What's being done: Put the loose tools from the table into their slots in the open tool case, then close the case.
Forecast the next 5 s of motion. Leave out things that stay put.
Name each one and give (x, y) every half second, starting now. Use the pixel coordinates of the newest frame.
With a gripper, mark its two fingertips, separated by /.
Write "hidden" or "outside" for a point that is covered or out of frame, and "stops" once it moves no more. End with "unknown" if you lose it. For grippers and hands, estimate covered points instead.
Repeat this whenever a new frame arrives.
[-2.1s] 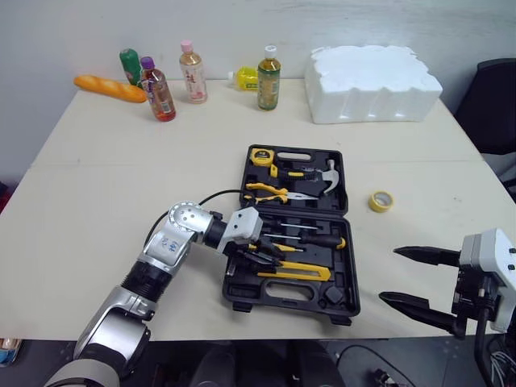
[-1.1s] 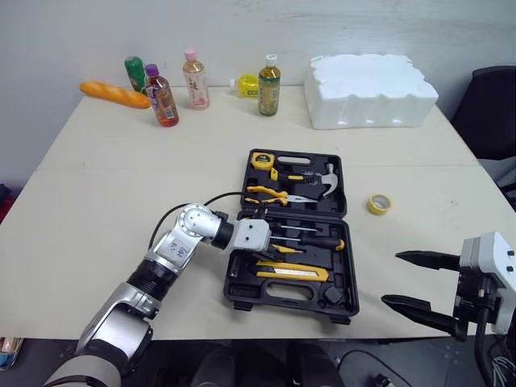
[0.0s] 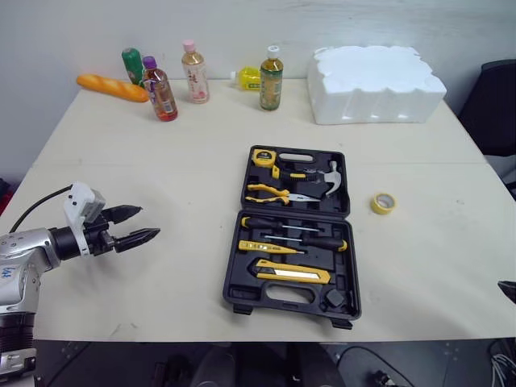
yellow tape roll: (383, 203) (373, 198) (369, 194) (375, 191) (372, 197) (340, 233) (332, 266) (331, 288) (331, 290) stops
black plastic tool case: (293, 234) (285, 231) (282, 229) (282, 229) (282, 229) (282, 229) (285, 229) stops
left gripper: (143, 208)/(160, 230) (214, 177)/(211, 224) (223, 168)/(223, 212) (223, 169)/(224, 213) (229, 171)/(230, 218) (236, 203)/(228, 253) (236, 218)/(225, 268) (239, 224)/(227, 273) (244, 220)/(232, 270) (247, 220)/(234, 270) (250, 219)/(235, 268)
right gripper: (497, 283)/(493, 332) (466, 203)/(448, 239) (377, 185)/(365, 214) (374, 183)/(360, 218) (369, 193)/(362, 209) (341, 232)/(336, 245) (332, 265)/(324, 282) (331, 287)/(322, 306) (327, 274)/(326, 309) (319, 284)/(319, 301) (315, 291)/(315, 296)

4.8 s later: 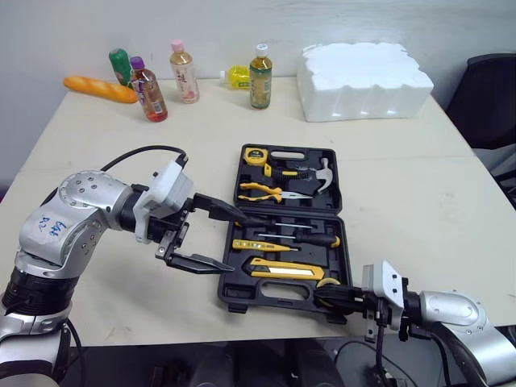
yellow tape roll: (329, 292) (331, 293) (332, 294) (335, 295) (338, 300) (340, 305) (339, 305) (341, 305) (341, 306) (344, 307) (339, 263)
black plastic tool case: (287, 231) (289, 231) (289, 231) (291, 232) (291, 237) (292, 242) (290, 244) (292, 244) (292, 244) (294, 245) (293, 191)
left gripper: (249, 219)/(235, 269) (245, 214)/(233, 262) (223, 199)/(222, 231) (221, 207)/(221, 210) (227, 214)/(227, 218) (233, 220)/(233, 226) (228, 212)/(228, 217) (239, 198)/(238, 203) (244, 199)/(242, 204) (244, 201)/(242, 206) (239, 168)/(238, 173)
right gripper: (314, 290)/(314, 296) (324, 280)/(324, 285) (355, 231)/(355, 235) (353, 222)/(353, 226) (347, 221)/(347, 225) (340, 220)/(341, 225) (345, 208)/(345, 213) (327, 198)/(327, 203) (325, 198)/(325, 203) (328, 199)/(328, 204) (337, 163)/(337, 169)

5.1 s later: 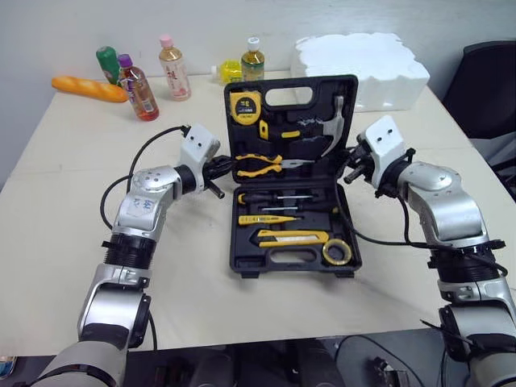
black plastic tool case: (293, 177) (287, 208) (286, 224) (288, 224) (290, 223) (291, 223) (296, 231) (298, 241) (295, 246) (292, 252) (290, 255)
left gripper: (238, 160)/(237, 164) (199, 190)/(212, 215) (153, 216)/(170, 242) (171, 205)/(177, 216) (217, 180)/(217, 184) (240, 171)/(240, 175) (244, 189)/(244, 193) (260, 205)/(258, 209) (287, 212)/(285, 216) (314, 218)/(312, 222) (334, 223)/(332, 227)
right gripper: (339, 154)/(339, 160) (365, 192)/(352, 224) (405, 239)/(391, 279) (398, 264)/(393, 282) (367, 265)/(367, 269) (351, 267)/(351, 271) (357, 265)/(358, 269) (366, 261)/(367, 265) (370, 259)/(370, 263) (373, 257)/(372, 261) (370, 253)/(370, 257)

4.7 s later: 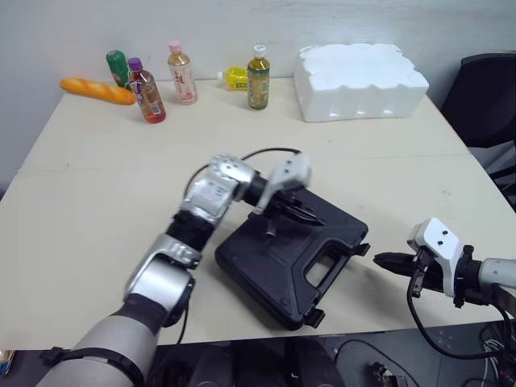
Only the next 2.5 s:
left gripper: (325, 221)/(323, 225) (340, 224)/(337, 228) (339, 224)/(336, 228) (324, 239)/(321, 243) (307, 257)/(304, 261) (290, 275)/(286, 279)
right gripper: (374, 256)/(373, 260) (367, 251)/(367, 255) (357, 244)/(357, 248) (347, 262)/(347, 266) (337, 286)/(337, 290) (328, 310)/(328, 314)

